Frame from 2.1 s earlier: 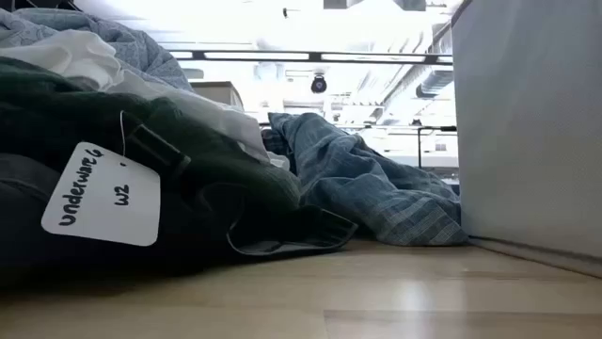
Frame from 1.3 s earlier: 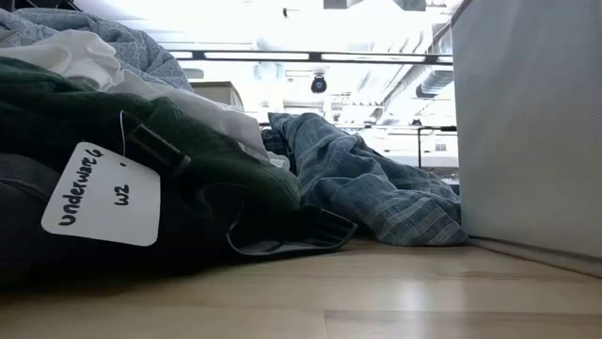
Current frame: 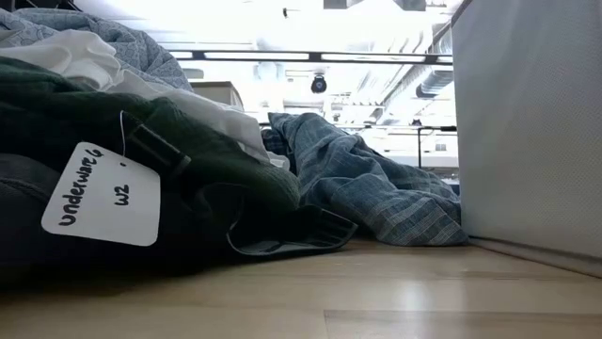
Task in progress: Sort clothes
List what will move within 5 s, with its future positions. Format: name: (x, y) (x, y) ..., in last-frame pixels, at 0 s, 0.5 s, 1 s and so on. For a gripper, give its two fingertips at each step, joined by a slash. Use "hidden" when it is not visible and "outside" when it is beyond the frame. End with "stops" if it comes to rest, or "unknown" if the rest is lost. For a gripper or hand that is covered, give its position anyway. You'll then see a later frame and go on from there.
blue striped garment: (367, 186) (367, 186) (367, 186) (367, 186) (367, 186) (367, 189) (367, 194) (368, 145) (370, 83) (379, 39) (401, 23)
right gripper: outside outside outside outside outside (358, 98)/(351, 91) (328, 180)/(321, 174) outside outside outside outside

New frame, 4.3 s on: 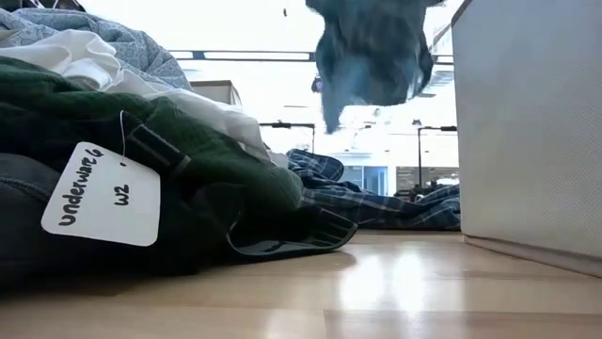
blue striped garment: (371, 45) (393, 30) (415, 14) (428, 5) hidden hidden hidden hidden hidden hidden hidden

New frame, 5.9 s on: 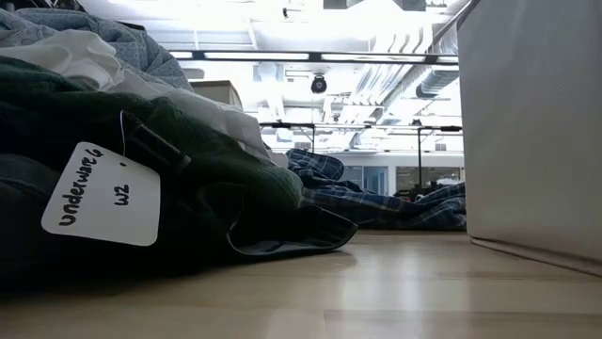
navy plaid garment: (362, 202) (362, 202) (362, 203) (362, 203) (337, 135) (391, 133) hidden hidden hidden (469, 9) hidden
right gripper: outside (328, 20)/(319, 8) (306, 176)/(290, 165) (302, 206)/(295, 200) outside outside outside outside outside outside outside

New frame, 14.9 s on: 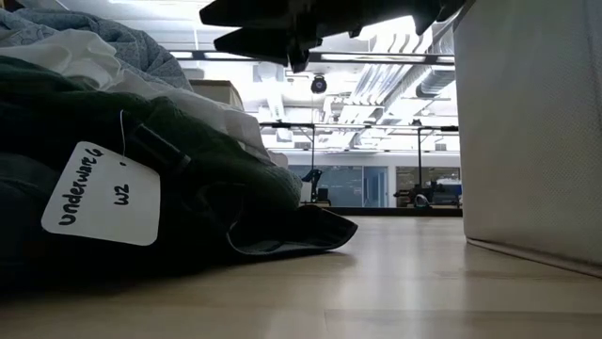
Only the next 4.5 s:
light blue patterned garment: (89, 57) (91, 65) (94, 85) (117, 39) (137, 17) (92, 14) (117, 34) (163, 60) (194, 89) hidden
right gripper: (200, 16)/(214, 44) (201, 20)/(216, 49) (204, 30)/(219, 59) (205, 24)/(219, 56) (205, 29)/(219, 59) (190, 59)/(209, 87) (185, 63)/(204, 91) (184, 59)/(202, 89) (182, 56)/(200, 86) (181, 54)/(199, 85)
left gripper: outside outside (45, 94)/(64, 92) outside outside outside outside outside (198, 38)/(205, 35) (174, 91)/(192, 87)

